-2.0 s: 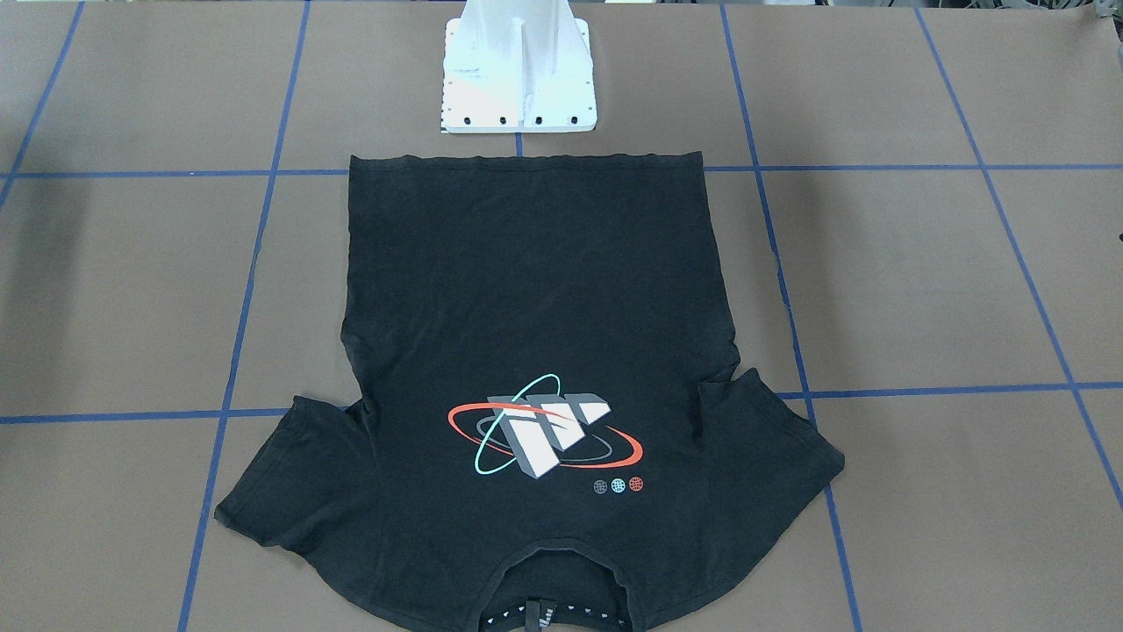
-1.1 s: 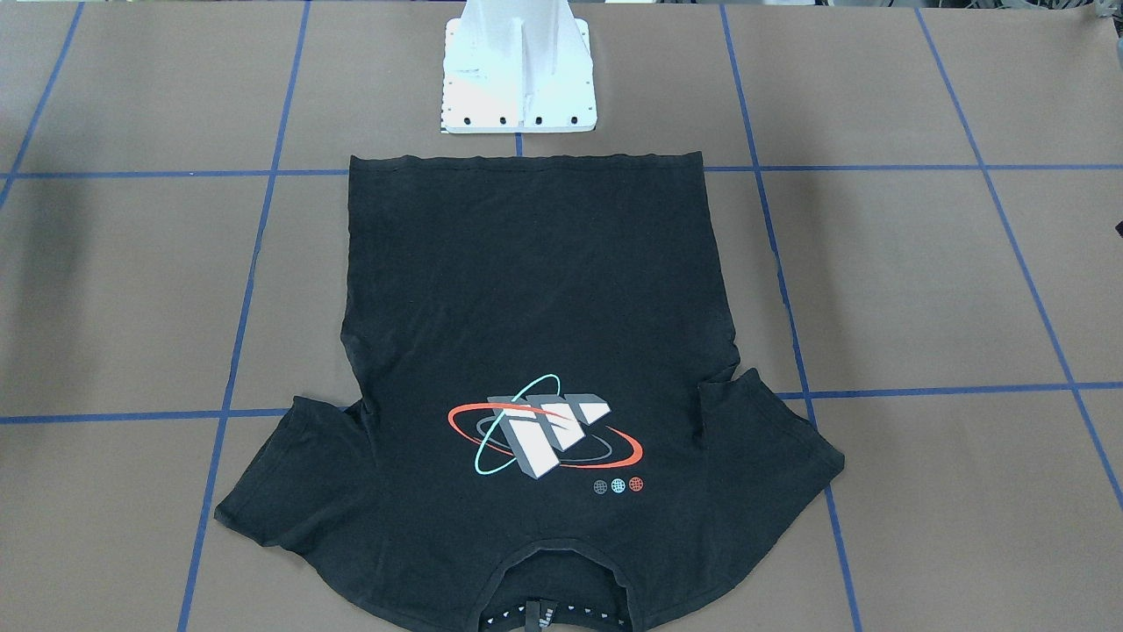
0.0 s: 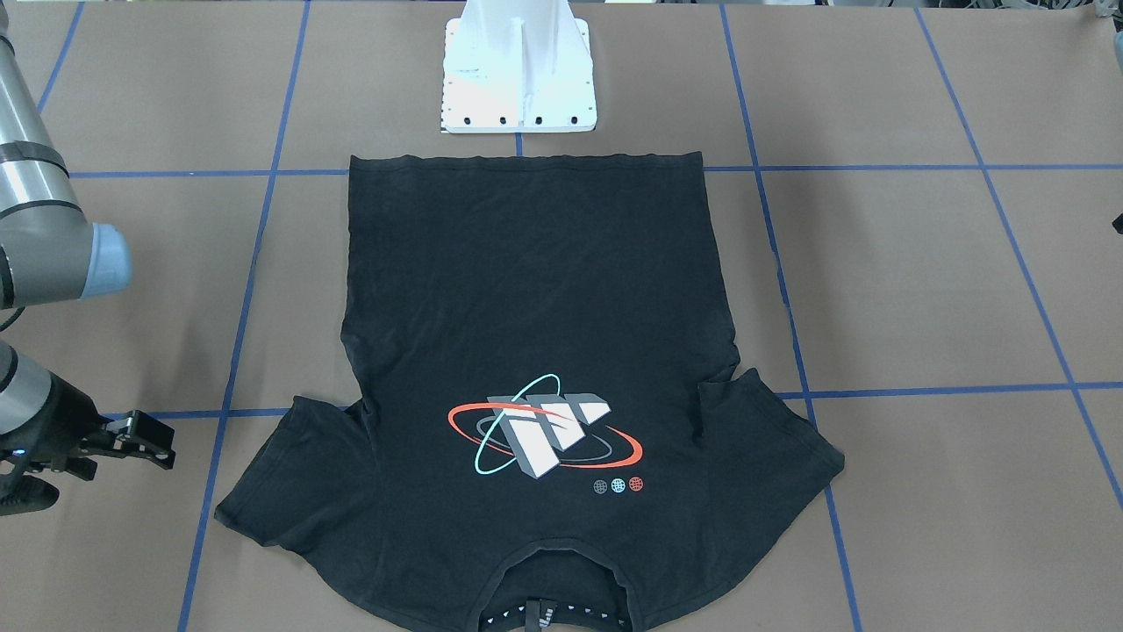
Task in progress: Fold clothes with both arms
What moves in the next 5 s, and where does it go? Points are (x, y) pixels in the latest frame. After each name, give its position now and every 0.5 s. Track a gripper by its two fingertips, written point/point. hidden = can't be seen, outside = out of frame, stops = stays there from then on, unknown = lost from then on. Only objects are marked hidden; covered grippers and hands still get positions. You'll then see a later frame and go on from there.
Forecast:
robot's left gripper: outside/(1119, 233) outside/(1119, 236) outside/(1119, 236) outside/(1119, 236) outside/(1119, 236) outside/(1119, 236) outside/(1119, 235) outside/(1119, 234) outside/(1119, 235) outside/(1103, 261) (1069, 370)/(1001, 343)
robot's right gripper: (167, 458)/(94, 469) (201, 486)/(134, 494) (246, 501)/(186, 503) (255, 510)/(200, 512) (247, 515)/(200, 517) (244, 518)/(206, 518) (233, 520)/(233, 520) (327, 487)/(326, 487) (436, 469)/(436, 469) (457, 486)/(449, 485) (488, 453)/(441, 448)

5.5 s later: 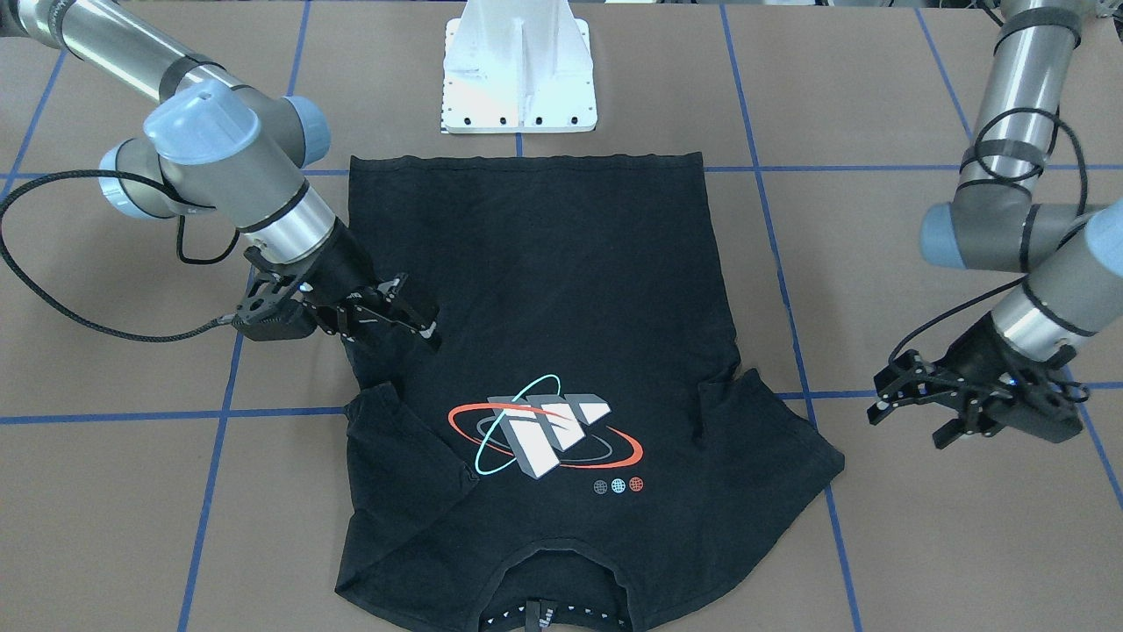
robot's left gripper: (936, 441)/(874, 418) (887, 460)/(838, 443) (864, 462)/(828, 451) (856, 462)/(826, 453) (849, 462)/(823, 454) (846, 463)/(824, 457) (832, 459)/(831, 459) (794, 445)/(793, 445) (715, 446)/(715, 446) (677, 456)/(677, 456) (684, 442)/(645, 438)
robot's right gripper: (440, 353)/(384, 356) (422, 333)/(367, 337) (422, 334)/(368, 338) (422, 336)/(367, 339) (422, 336)/(367, 339) (421, 336)/(367, 340) (421, 336)/(367, 340) (419, 337)/(364, 340) (415, 338)/(361, 341) stops

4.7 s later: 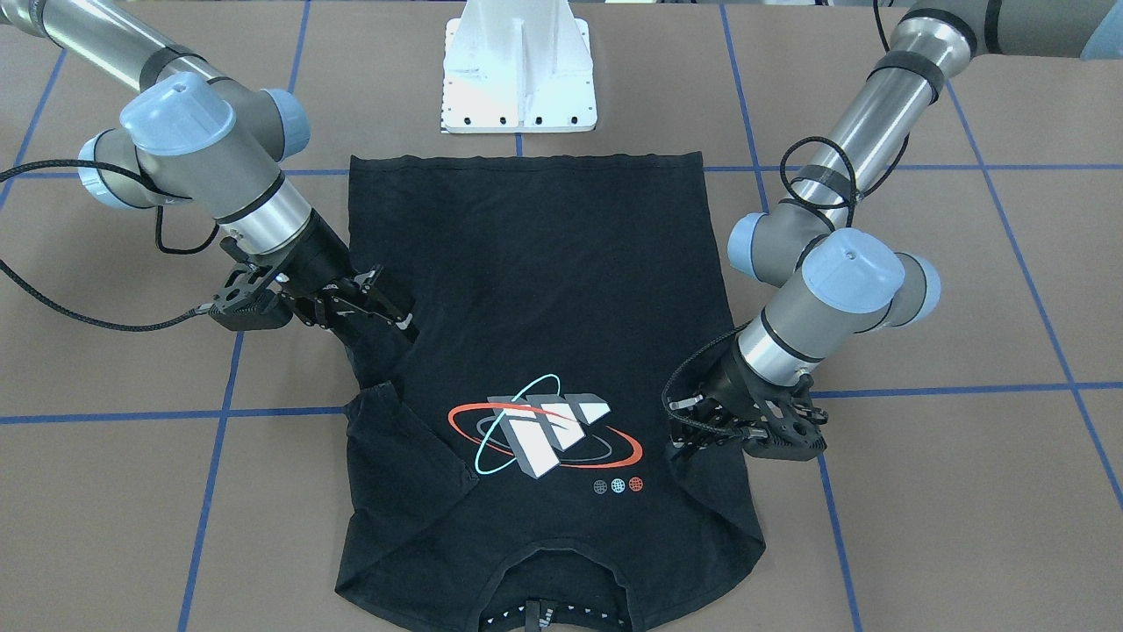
robot's left gripper: (674, 454)/(668, 454) (685, 421)/(643, 414) (703, 349)/(661, 335) (699, 305)/(657, 287) (702, 305)/(659, 286) (708, 311)/(665, 293) (715, 313)/(673, 296) stops
robot's right gripper: (413, 341)/(359, 343) (404, 340)/(351, 341) (380, 297)/(332, 293) (340, 237)/(302, 221) (364, 192)/(330, 175) (370, 166)/(337, 151) (366, 165)/(338, 153) (366, 165)/(341, 154) (365, 165)/(341, 154) (363, 165)/(345, 157) (356, 162)/(353, 161)

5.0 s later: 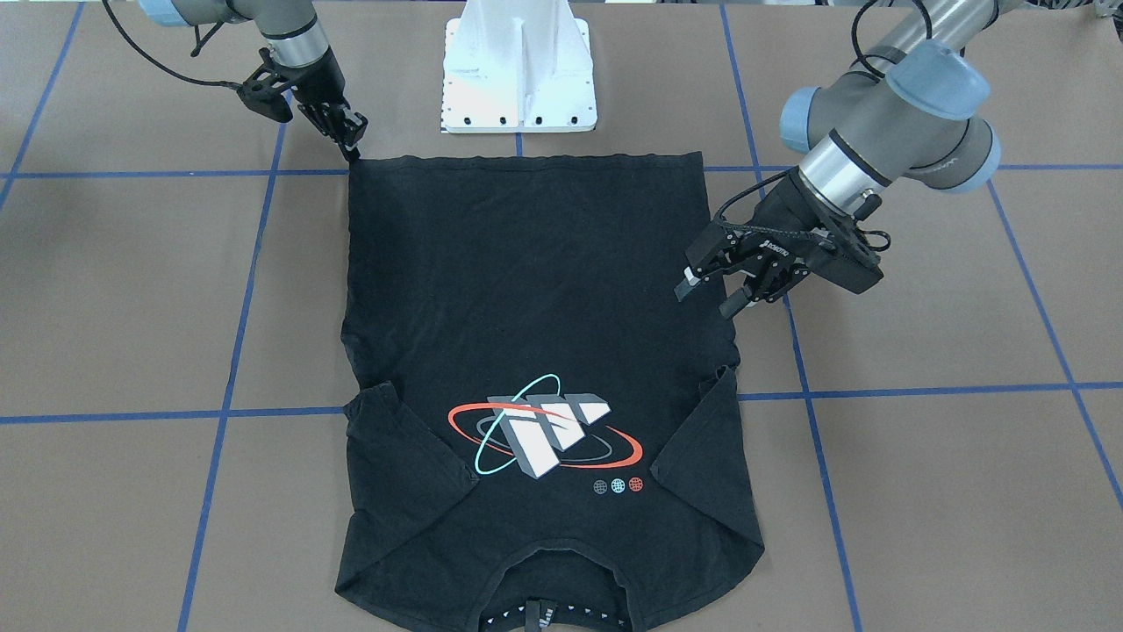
black printed T-shirt: (540, 399) (533, 391) (524, 382) (514, 370) stops
robot's left gripper: (720, 316)/(678, 299) (715, 312)/(673, 296) (682, 266)/(641, 260) (688, 186)/(648, 186) (685, 140)/(653, 148) (692, 130)/(666, 141) (692, 129)/(668, 139) (689, 130)/(669, 139) stops
robot's right gripper: (357, 163)/(352, 160) (351, 154)/(351, 154) (330, 131)/(330, 131) (335, 113)/(335, 113) stops

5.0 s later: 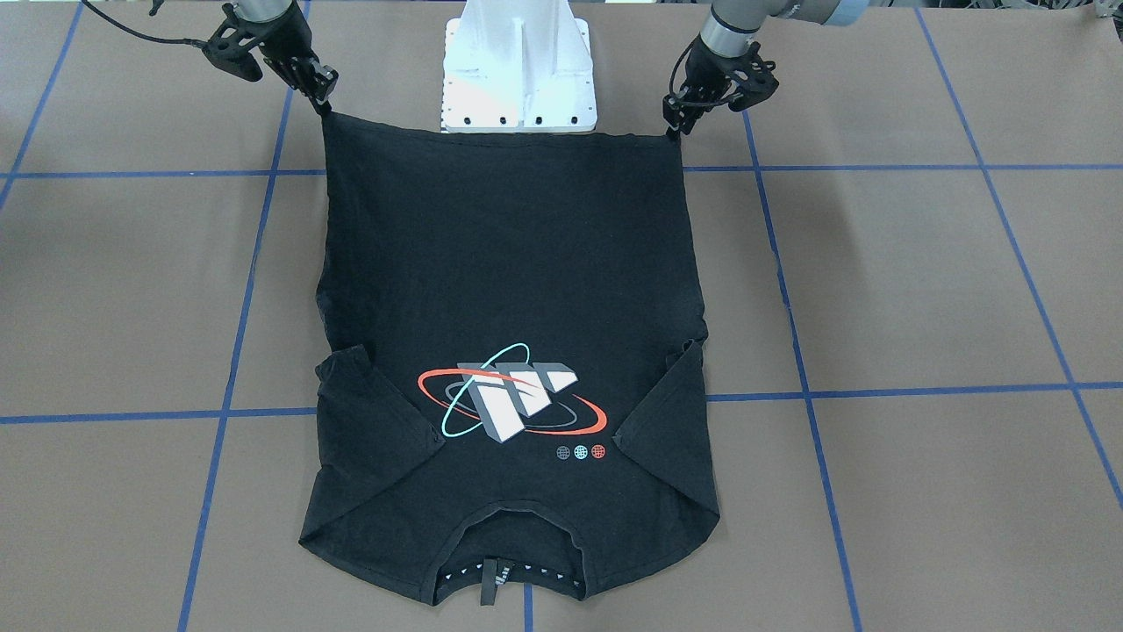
black printed T-shirt: (512, 369) (512, 369) (512, 369) (512, 365) (511, 360) (511, 359) (511, 375) (511, 392) (514, 410) (517, 429) (520, 436)
robot's left gripper: (682, 133)/(670, 138) (680, 134)/(671, 138) (674, 134)/(673, 134) (671, 106)/(671, 106) (687, 77)/(687, 77) (691, 109)/(691, 109) (720, 226)/(720, 226) (770, 295)/(770, 295) (772, 377)/(772, 377) (776, 439)/(776, 439) (777, 470)/(777, 470)
robot's right gripper: (326, 115)/(326, 115) (326, 115)/(326, 115) (325, 115)/(325, 115) (325, 112)/(325, 112) (323, 109)/(323, 109) (297, 135)/(297, 135) (273, 214)/(273, 214) (221, 286)/(221, 286) (229, 368)/(229, 368) (239, 457)/(239, 457) (257, 482)/(257, 482)

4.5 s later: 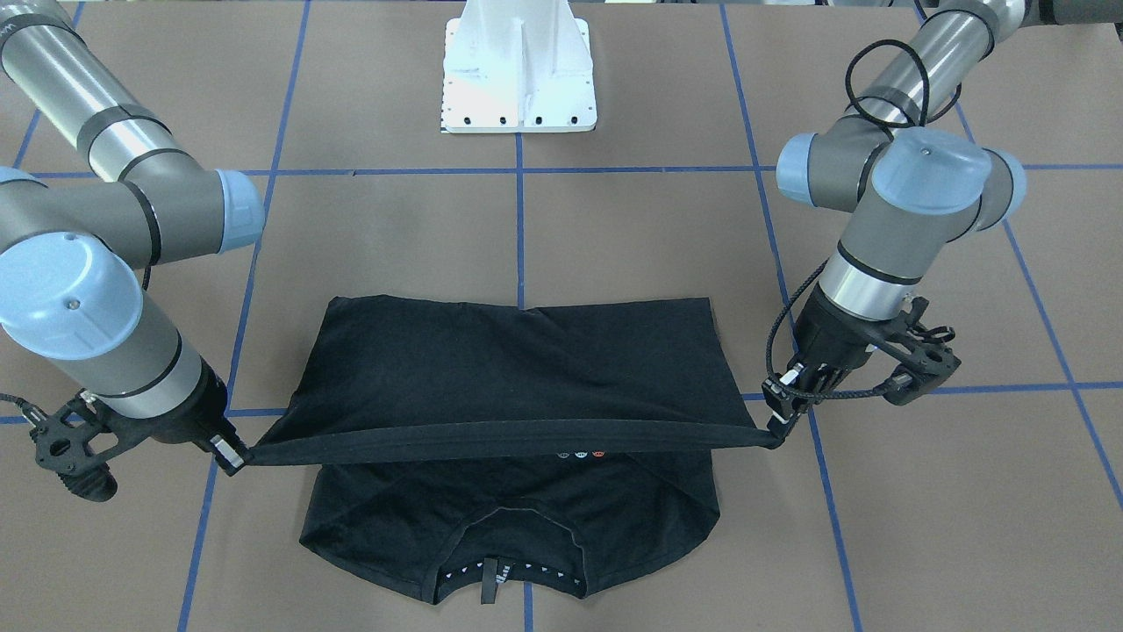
robot's left gripper: (776, 443)/(775, 443) (778, 471)/(778, 471) (786, 491)/(785, 491) (797, 487)/(769, 502) (795, 475)/(767, 488) (806, 466)/(778, 478) stops
robot's right gripper: (238, 462)/(238, 462) (259, 483)/(259, 483) (269, 491)/(268, 490) (289, 502)/(270, 483) (321, 424)/(291, 390) (343, 345)/(320, 312) (352, 348)/(333, 315) (359, 349)/(340, 318) (354, 343)/(338, 316) (353, 334)/(336, 307) (350, 329)/(342, 316)

